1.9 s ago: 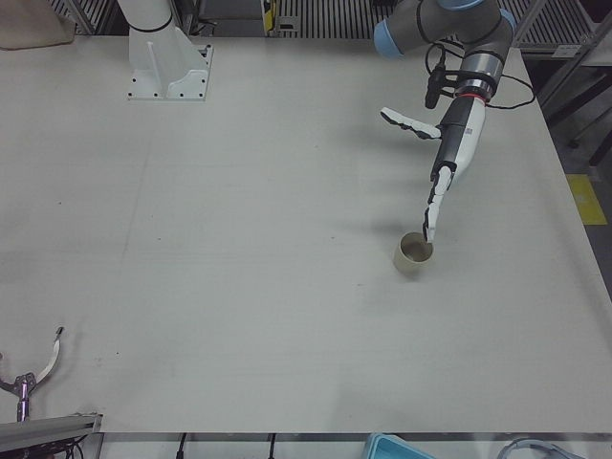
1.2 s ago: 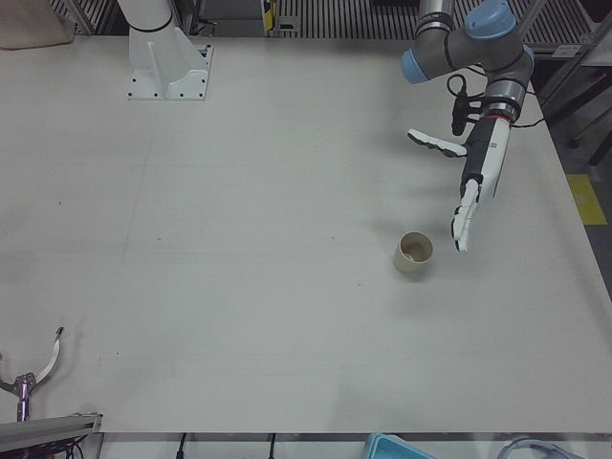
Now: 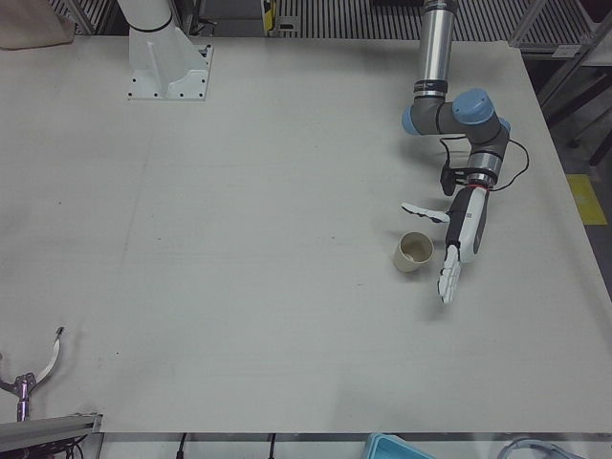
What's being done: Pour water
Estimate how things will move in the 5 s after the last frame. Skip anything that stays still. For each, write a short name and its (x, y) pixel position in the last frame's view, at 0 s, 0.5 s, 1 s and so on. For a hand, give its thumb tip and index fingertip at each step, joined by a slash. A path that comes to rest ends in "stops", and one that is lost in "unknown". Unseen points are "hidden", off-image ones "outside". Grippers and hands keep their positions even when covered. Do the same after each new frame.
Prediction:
beige cup: (413, 252) (413, 252) (410, 252) (409, 251) (408, 251) (410, 253) (412, 254) (410, 250) (409, 247) (418, 243) (428, 239)
right robot hand: (402, 206)/(446, 299) (393, 214)/(435, 305) (389, 217)/(429, 308) (387, 218)/(421, 302) (385, 222)/(407, 295) (389, 234)/(404, 284) (393, 243)/(403, 274) (391, 240)/(402, 270) (390, 236)/(401, 267) (399, 232)/(409, 263) (408, 228)/(417, 259)

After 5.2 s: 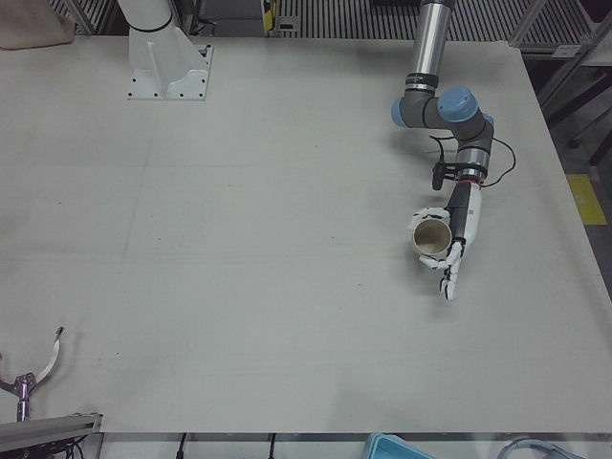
beige cup: (431, 238) (425, 233) (427, 230) (431, 228) (434, 226) (437, 223) (440, 221) (441, 219) stops
right robot hand: (411, 227)/(420, 257) (404, 222)/(414, 253) (406, 219)/(416, 251) (410, 217)/(420, 249) (413, 215)/(423, 247) (416, 213)/(426, 244) (418, 211)/(429, 241) (419, 209)/(430, 239) stops

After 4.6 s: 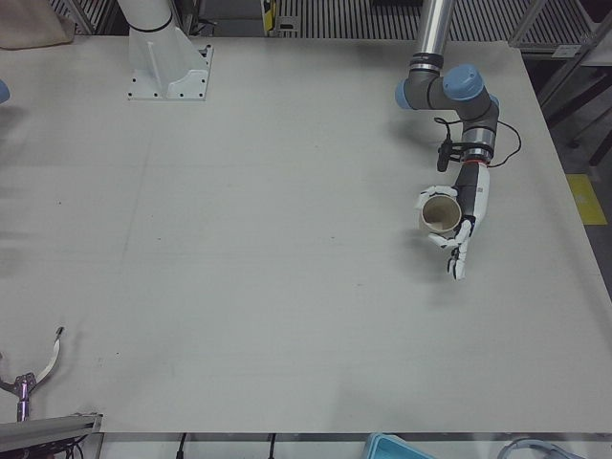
beige cup: (440, 215) (441, 215) (441, 215) (443, 214) (445, 212) (397, 214) (323, 219) (230, 210) (120, 189) (100, 178) (81, 167)
right robot hand: (418, 206)/(429, 236) (419, 206)/(430, 236) (419, 206)/(431, 236) (421, 204)/(432, 235) (423, 202)/(434, 232) (378, 202)/(385, 234) (309, 203)/(310, 238) (222, 192)/(215, 229) (119, 169)/(102, 207) (101, 159)/(82, 196) (84, 149)/(63, 184)

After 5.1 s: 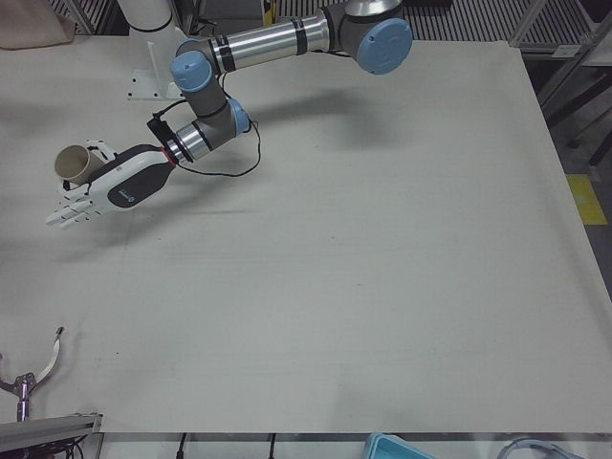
beige cup: (78, 165) (80, 169) (81, 173) (88, 184) (125, 208) (237, 236) (395, 245) (453, 247) (459, 252) (426, 272) (367, 304)
right robot hand: (81, 147)/(60, 183) (83, 151)/(61, 187) (84, 155)/(61, 191) (90, 164)/(69, 204) (122, 186)/(106, 228) (225, 217)/(222, 257) (373, 236)/(384, 268) (430, 237)/(443, 267) (440, 239)/(458, 278) (435, 233)/(466, 290) (429, 216)/(480, 294)

